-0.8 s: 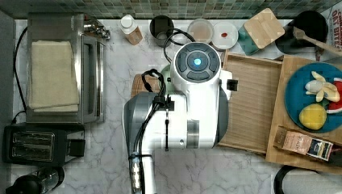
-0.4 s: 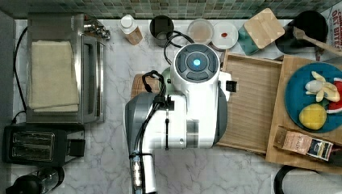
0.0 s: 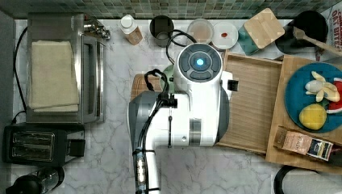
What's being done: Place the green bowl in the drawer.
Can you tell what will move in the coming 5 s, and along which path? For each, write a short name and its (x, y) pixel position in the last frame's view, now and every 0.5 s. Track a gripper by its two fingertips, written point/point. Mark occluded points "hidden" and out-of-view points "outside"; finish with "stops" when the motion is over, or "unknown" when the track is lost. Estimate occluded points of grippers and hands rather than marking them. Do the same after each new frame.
green bowl: (178, 81) (199, 79) (238, 78) (256, 86) (256, 86) (250, 96) (245, 107) (242, 114) stops
gripper: (191, 97)/(187, 93) (208, 97)/(205, 92) (242, 98)/(241, 93) (258, 103)/(258, 99) (256, 100)/(257, 95) (247, 112)/(248, 108) (243, 122)/(244, 118) (239, 134)/(242, 119) (240, 137)/(244, 115) stops

